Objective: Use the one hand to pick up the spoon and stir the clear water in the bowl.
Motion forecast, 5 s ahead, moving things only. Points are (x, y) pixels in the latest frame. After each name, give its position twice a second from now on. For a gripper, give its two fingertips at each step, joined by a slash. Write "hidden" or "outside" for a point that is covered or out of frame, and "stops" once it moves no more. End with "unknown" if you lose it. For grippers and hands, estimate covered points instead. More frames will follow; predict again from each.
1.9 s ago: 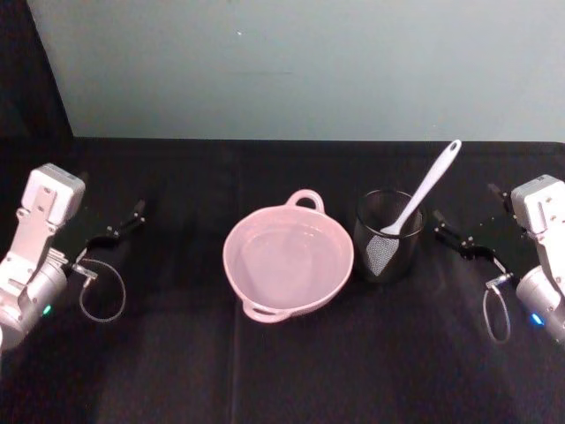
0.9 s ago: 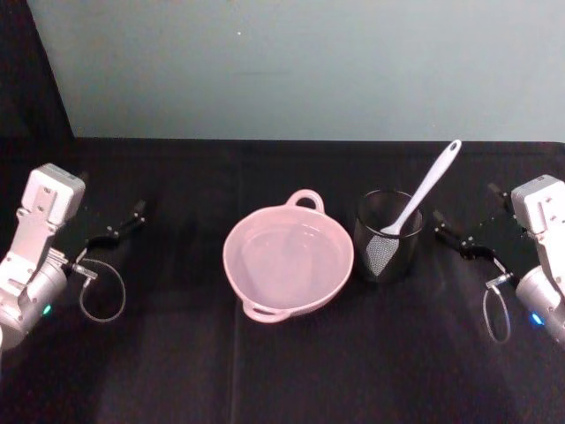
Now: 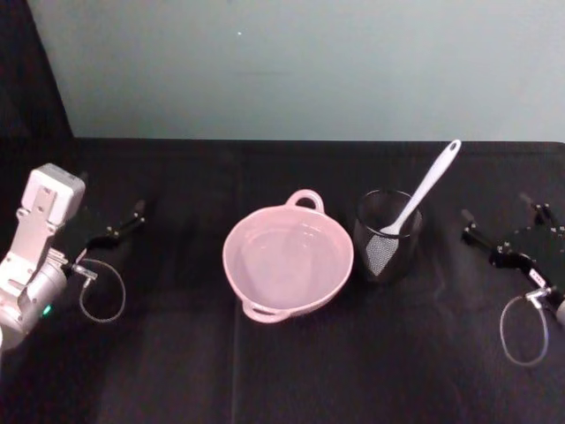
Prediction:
white silicone spatula: (410, 210) (410, 210) (410, 210) (410, 210) (410, 210) (410, 210) (418, 197) (426, 184) (386, 180) (336, 178) (306, 199)
robot's right gripper: (462, 218)/(517, 200) (461, 180)/(498, 186) (436, 160)/(467, 174) (414, 157)/(448, 168) (416, 157)/(447, 166) (424, 159)/(439, 164) (431, 162)/(436, 163) (442, 137)/(448, 137) (444, 77)/(451, 74) (336, 105)/(342, 100) (304, 162)/(310, 157)

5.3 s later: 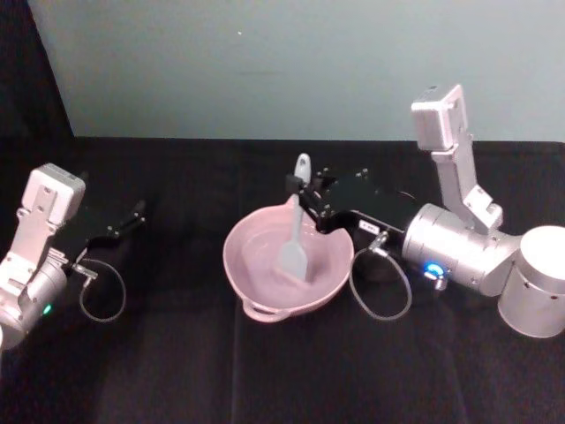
white silicone spatula: (298, 221) (262, 219) (287, 189) (270, 210) (254, 232) (279, 215) (314, 189) (297, 238) (260, 227) (299, 209) (325, 205)
robot's right gripper: (290, 183)/(295, 177) (255, 182)/(261, 177) (277, 149)/(284, 145) (300, 169)/(306, 164) (249, 202)/(255, 197) (256, 161)/(262, 157) (308, 149)/(315, 145) (286, 198)/(293, 193) (250, 187)/(256, 182) (294, 144)/(301, 141) (321, 165)/(328, 161)

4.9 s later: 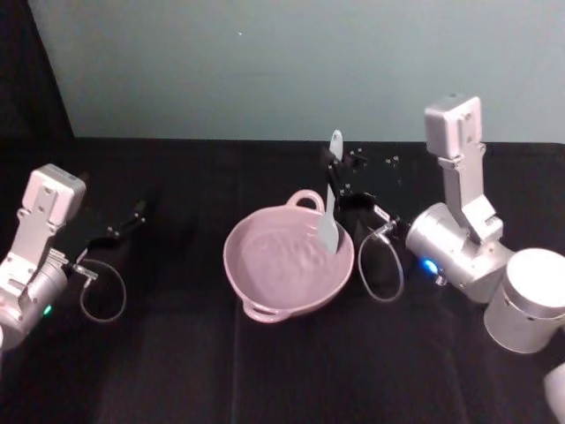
white silicone spatula: (331, 195) (298, 233) (260, 225) (272, 227) (285, 229) (283, 227) (259, 218) (298, 190) (307, 218) (276, 235) (269, 215)
robot's right gripper: (323, 156)/(330, 152) (281, 203)/(288, 198) (247, 188)/(253, 183) (284, 149)/(291, 145) (309, 168)/(316, 164) (259, 203)/(265, 198) (245, 177)/(252, 173) (288, 148)/(296, 144) (306, 174)/(313, 171) (255, 204)/(262, 200) (250, 172)/(257, 168)

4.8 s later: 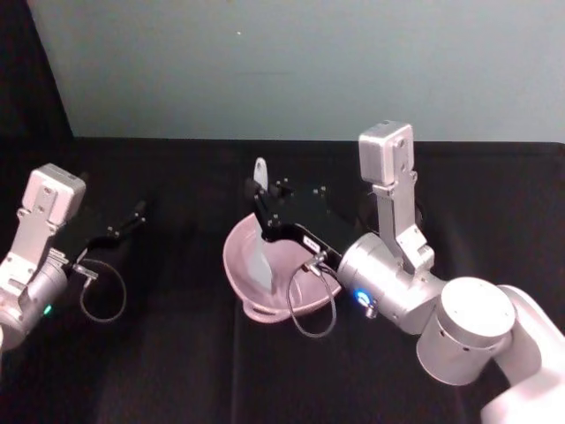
white silicone spatula: (260, 227) (282, 198) (301, 198) (298, 223) (267, 222) (293, 195) (318, 205) (284, 231) (268, 212) (309, 198) (318, 217)
robot's right gripper: (248, 185)/(255, 181) (269, 152)/(276, 149) (306, 145)/(313, 141) (290, 179)/(297, 175) (252, 185)/(259, 181) (287, 146)/(294, 143) (316, 156)/(324, 153) (275, 190)/(282, 186) (254, 168)/(261, 165) (309, 140)/(316, 137) (320, 173)/(327, 170)

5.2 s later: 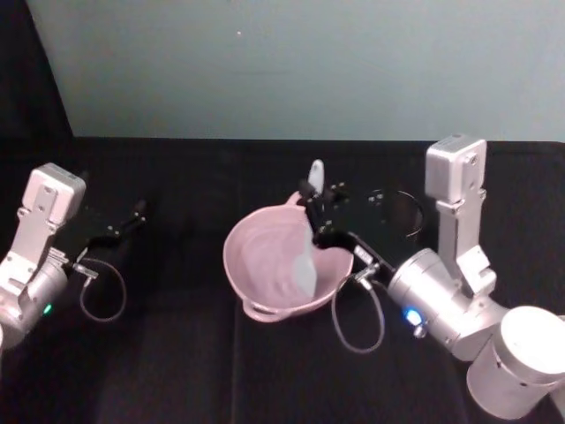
white silicone spatula: (310, 232) (310, 216) (310, 199) (306, 208) (300, 233) (339, 193) (392, 161) (440, 146) (422, 172) (418, 193) (413, 204)
robot's right gripper: (295, 192)/(302, 188) (249, 192)/(256, 188) (285, 151)/(292, 148) (316, 161)/(323, 158) (298, 184)/(305, 181) (352, 139)/(359, 138) (427, 87)/(433, 88) (480, 90)/(486, 93) (449, 122)/(455, 125) (448, 144)/(454, 147) (439, 156)/(445, 159)

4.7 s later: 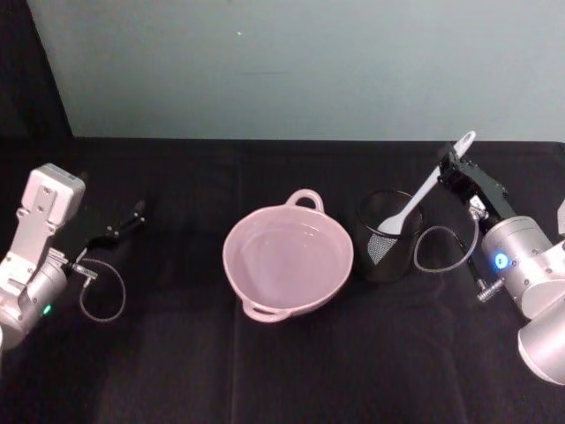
white silicone spatula: (416, 201) (411, 206) (407, 211) (405, 213) (405, 213) (405, 213) (411, 210) (408, 207) (409, 208) stops
robot's right gripper: (444, 151)/(450, 154) (437, 159)/(443, 161) (430, 163)/(436, 165) (428, 164)/(434, 167) (428, 164)/(434, 167) (429, 164)/(435, 166) (436, 161)/(442, 163) (433, 158)/(439, 161) (430, 157)/(440, 161) (420, 152)/(450, 163) (431, 155)/(476, 170)

